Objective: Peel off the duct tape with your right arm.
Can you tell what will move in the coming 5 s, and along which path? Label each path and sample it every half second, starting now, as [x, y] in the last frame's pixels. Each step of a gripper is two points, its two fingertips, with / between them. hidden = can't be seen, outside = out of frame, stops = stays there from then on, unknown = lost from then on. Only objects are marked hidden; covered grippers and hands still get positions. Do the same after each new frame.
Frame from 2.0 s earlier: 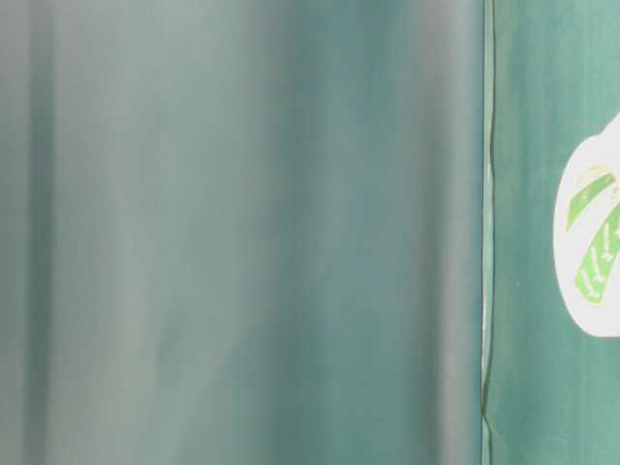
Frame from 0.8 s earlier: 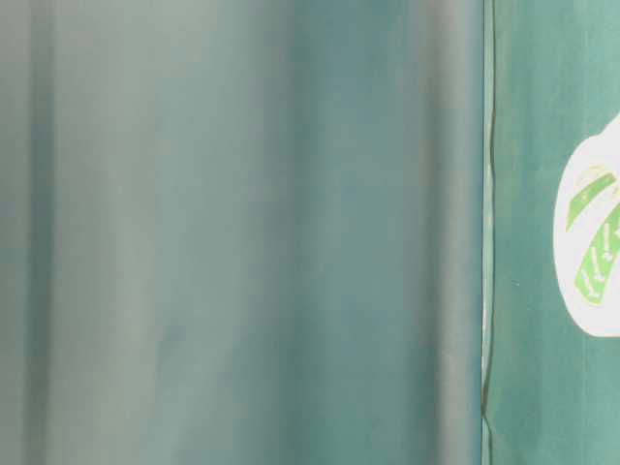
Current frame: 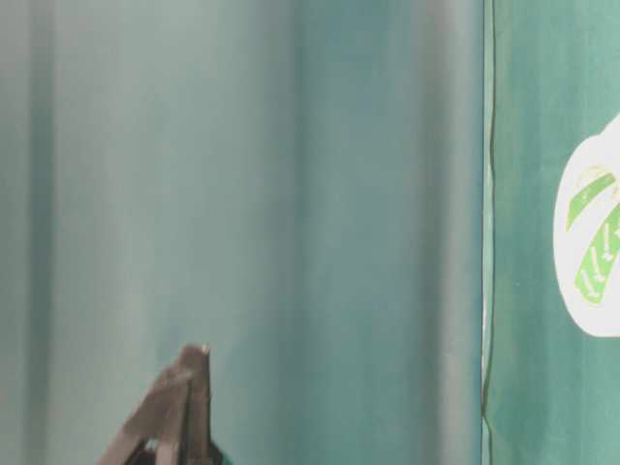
white duct tape roll: [606, 232] [606, 232] [606, 232] [606, 232] [606, 232] [606, 232] [606, 232] [605, 234] [606, 248] [542, 247] [461, 240]
left gripper: [203, 348]/[192, 347] [259, 286]/[247, 281] [427, 316]/[397, 290] [508, 295]/[465, 272] [588, 277]/[553, 257] [618, 265]/[609, 246] [618, 259]/[618, 242] [618, 251]/[618, 242] [618, 275]/[618, 256] [564, 270]/[555, 252] [494, 257]/[473, 243]

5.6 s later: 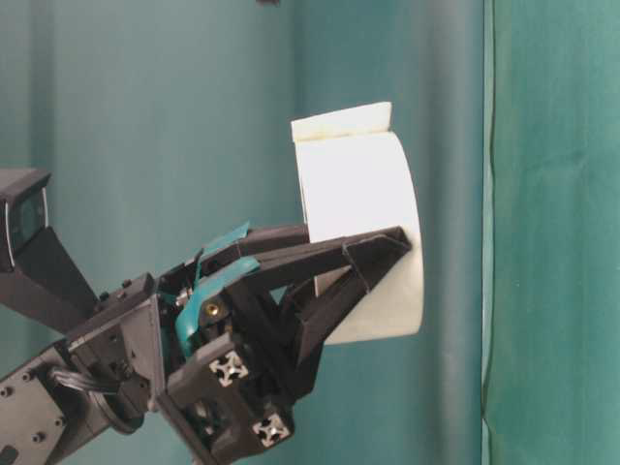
white duct tape roll: [362, 232] [362, 232] [362, 232] [362, 232] [361, 236] [359, 240] [362, 242] [366, 243] [370, 245] [375, 247] [374, 236]
left gripper: [408, 240]/[373, 232] [408, 241]/[373, 233] [408, 241]/[373, 233] [408, 241]/[373, 233] [407, 242]/[372, 235] [406, 244]/[371, 237] [409, 247]/[374, 238] [413, 250]/[378, 240] [418, 253]/[383, 242] [423, 259]/[386, 245] [423, 257]/[387, 243]
right gripper: [272, 2]/[262, 0] [301, 48]/[282, 49] [330, 94]/[303, 99] [345, 126]/[317, 130] [338, 133]/[324, 132] [335, 136]/[328, 133] [337, 137]/[330, 134] [341, 139]/[335, 136] [345, 139]/[339, 136] [349, 139]/[342, 136] [356, 133]/[350, 130]

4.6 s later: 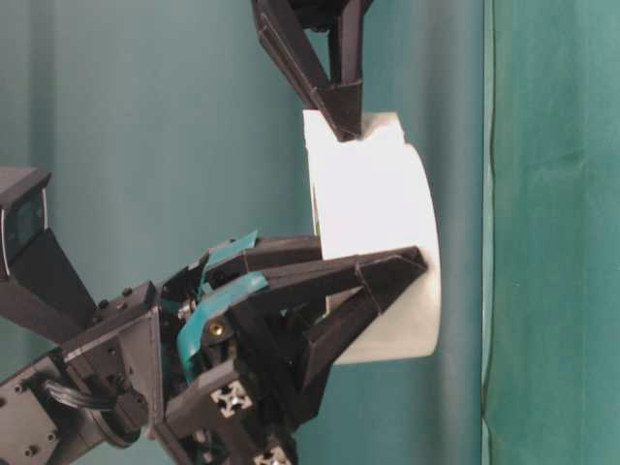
white duct tape roll: [376, 247] [374, 237] [375, 237] [382, 243] [398, 256] [402, 251] [370, 200] [351, 182] [349, 180] [356, 188] [349, 182]
left gripper: [424, 261]/[387, 246] [423, 257]/[387, 243] [424, 258]/[387, 244] [436, 268]/[398, 250] [462, 294]/[418, 267] [471, 301]/[423, 268] [447, 265]/[401, 239] [439, 255]/[393, 233] [438, 254]/[392, 232] [449, 282]/[400, 249] [437, 264]/[388, 237]
right gripper: [350, 139]/[343, 136] [356, 133]/[350, 130] [356, 133]/[350, 130] [362, 128]/[355, 126] [364, 130]/[358, 128] [355, 136]/[349, 135] [361, 156]/[356, 155] [369, 167]/[364, 165] [368, 163]/[363, 161] [372, 154]/[357, 155] [369, 129]/[350, 134]

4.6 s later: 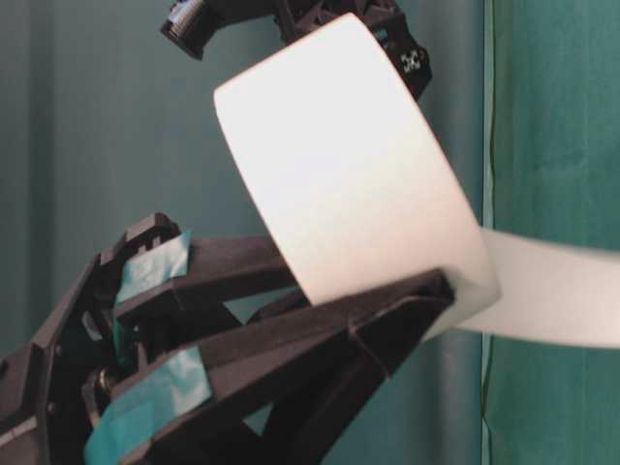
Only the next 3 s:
white duct tape roll: [357, 190] [347, 180] [250, 184] [152, 188] [71, 193] [47, 202] [28, 204]
left gripper: [451, 288]/[402, 253] [434, 260]/[386, 234] [311, 228]/[283, 216] [187, 197]/[180, 198] [86, 172]/[96, 184] [58, 177]/[69, 189] [32, 178]/[44, 191]
right gripper: [373, 152]/[356, 154] [368, 124]/[349, 130] [367, 104]/[346, 117] [366, 83]/[343, 104] [375, 72]/[349, 98] [425, 121]/[396, 136] [443, 170]/[404, 166]

